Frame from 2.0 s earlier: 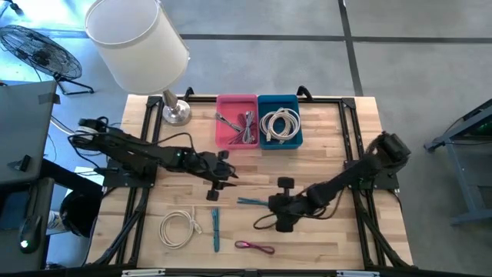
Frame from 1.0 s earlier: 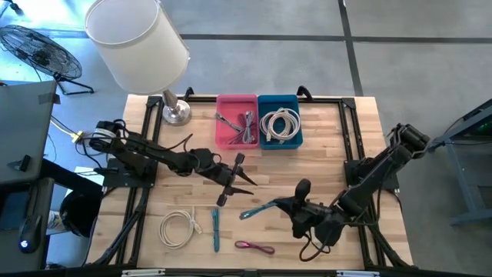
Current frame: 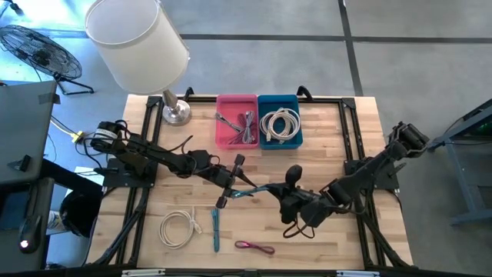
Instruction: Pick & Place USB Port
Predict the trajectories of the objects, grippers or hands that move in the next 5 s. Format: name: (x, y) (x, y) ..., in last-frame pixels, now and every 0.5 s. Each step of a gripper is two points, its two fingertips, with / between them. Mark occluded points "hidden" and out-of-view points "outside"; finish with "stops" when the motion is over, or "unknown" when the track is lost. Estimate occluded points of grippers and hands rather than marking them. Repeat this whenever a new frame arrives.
teal bundled USB cable: (250, 191) (249, 187) (251, 160) (229, 128) (235, 121) (236, 117) stops
robot's left gripper: (257, 189)/(254, 197) (257, 189)/(256, 190) (257, 159)/(257, 160) (236, 131)/(236, 132) (232, 125)/(233, 127) (242, 108)/(244, 116) (261, 124)/(256, 134) (242, 148)/(236, 161) (180, 134)/(182, 147) (180, 144)/(182, 156) (179, 146)/(180, 158)
robot's right gripper: (266, 187)/(266, 187) (264, 187)/(264, 187) (265, 186)/(266, 178) (266, 177)/(267, 169) (264, 174)/(265, 166) (264, 173)/(266, 165) (268, 177)/(269, 170) (269, 202)/(268, 194) (271, 216)/(270, 208) (267, 237)/(265, 230) (261, 250)/(260, 242)

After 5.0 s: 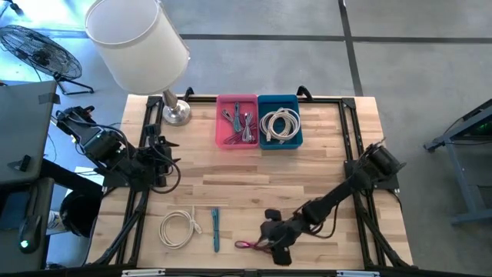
magenta bundled USB cable: (254, 247) (254, 247) (254, 247) (254, 247) (254, 246) (248, 243) (242, 236) (235, 225) (236, 220) (237, 215) (235, 205)
robot's left gripper: (179, 146)/(180, 158) (179, 150)/(180, 161) (179, 152)/(179, 163) (182, 159)/(181, 170) (187, 158)/(186, 169) (192, 159)/(192, 168) (192, 158)/(193, 168) (209, 172)/(207, 187) (233, 180)/(228, 193) (241, 184)/(236, 199) (238, 192)/(231, 207)
robot's right gripper: (261, 250)/(260, 242) (264, 249)/(263, 242) (269, 253)/(269, 245) (271, 256)/(271, 249) (270, 246)/(270, 243) (267, 235)/(267, 235) (263, 228)/(263, 228) (252, 210)/(252, 210) (261, 209)/(261, 209) (262, 208)/(262, 208) (260, 189)/(260, 189)

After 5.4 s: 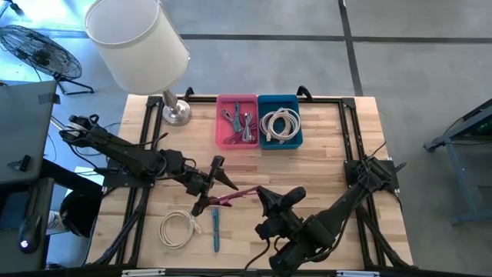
magenta bundled USB cable: (234, 196) (230, 193) (227, 188) (228, 167) (228, 143) (228, 129) (228, 135) (230, 137) stops
robot's left gripper: (238, 191)/(232, 206) (239, 185)/(235, 200) (240, 184)/(239, 188) (242, 169)/(242, 170) (236, 114)/(236, 115) (237, 122)/(237, 123) (237, 122)/(238, 127) (245, 126)/(245, 132) (257, 130)/(256, 137) (262, 163)/(257, 172) (211, 175)/(208, 185)
robot's right gripper: (258, 186)/(258, 186) (254, 185)/(254, 185) (250, 182)/(250, 182) (249, 184)/(251, 181) (248, 185)/(250, 181) (249, 185)/(250, 183) (250, 185)/(251, 182) (249, 183)/(250, 179) (250, 185)/(250, 182) (261, 198)/(261, 197) (268, 208)/(268, 208)

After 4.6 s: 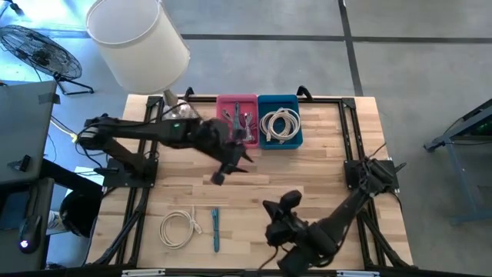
white coiled cable: (178, 229) (178, 229) (178, 229) (178, 229) (178, 229) (178, 229) (179, 229) (190, 228) (207, 208) (218, 191) (222, 186)
robot's left gripper: (253, 163)/(249, 172) (198, 179)/(196, 189) (179, 213)/(177, 223) (180, 220)/(179, 230) (178, 208)/(176, 219) (177, 209)/(174, 219) (181, 208)/(180, 210) (195, 209)/(195, 211) (200, 191)/(201, 193) (210, 169)/(211, 170) (212, 168)/(213, 170)
robot's right gripper: (264, 200)/(264, 200) (268, 209)/(268, 209) (268, 211)/(269, 210) (268, 213)/(268, 213) (267, 213)/(267, 213) (267, 213)/(267, 213) (266, 213)/(266, 213) (265, 209)/(265, 209) (278, 217)/(278, 217) (266, 207)/(268, 204) (247, 202)/(252, 190)

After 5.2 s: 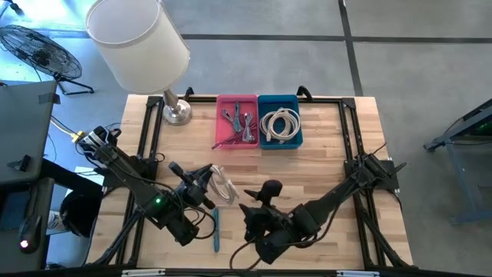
white coiled cable: (223, 185) (225, 182) (225, 181) (225, 182) (222, 186) (221, 184) (233, 172) (266, 134) (275, 117) (277, 119) (278, 122)
robot's left gripper: (213, 165)/(214, 167) (213, 163)/(215, 165) (213, 163)/(215, 165) (213, 163)/(215, 165) (213, 163)/(215, 165) (212, 164)/(216, 169) (214, 170)/(217, 175) (216, 191)/(216, 197) (211, 196)/(209, 201) (208, 193)/(207, 199) (209, 191)/(208, 197)
robot's right gripper: (241, 203)/(246, 190) (231, 210)/(235, 196) (233, 207)/(237, 193) (236, 203)/(241, 190) (225, 206)/(228, 192) (226, 204)/(226, 202) (234, 194)/(234, 193) (268, 150)/(268, 149) (276, 135)/(276, 134) (280, 133)/(281, 132) (286, 132)/(289, 129)

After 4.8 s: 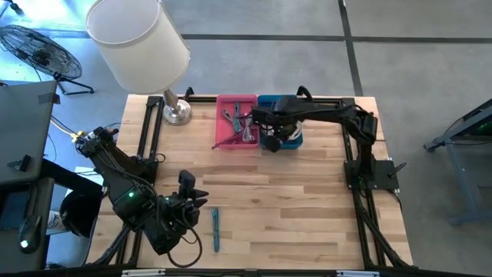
robot's left gripper: (208, 193)/(207, 199) (208, 188)/(207, 194) (206, 190)/(206, 197) (196, 207)/(193, 213) (207, 229)/(202, 231) (210, 226)/(205, 227) (216, 219)/(211, 220) (221, 214)/(216, 216) (224, 209)/(218, 214) (220, 221)/(209, 225) (219, 232)/(207, 233)
robot's right gripper: (287, 136)/(288, 135) (276, 137)/(279, 132) (269, 136)/(272, 130) (267, 171)/(268, 164) (281, 215)/(282, 207) (276, 222)/(279, 214) (274, 221)/(276, 213) (274, 221)/(276, 213) (274, 222)/(276, 214) (271, 225)/(272, 217) (268, 231)/(269, 223)

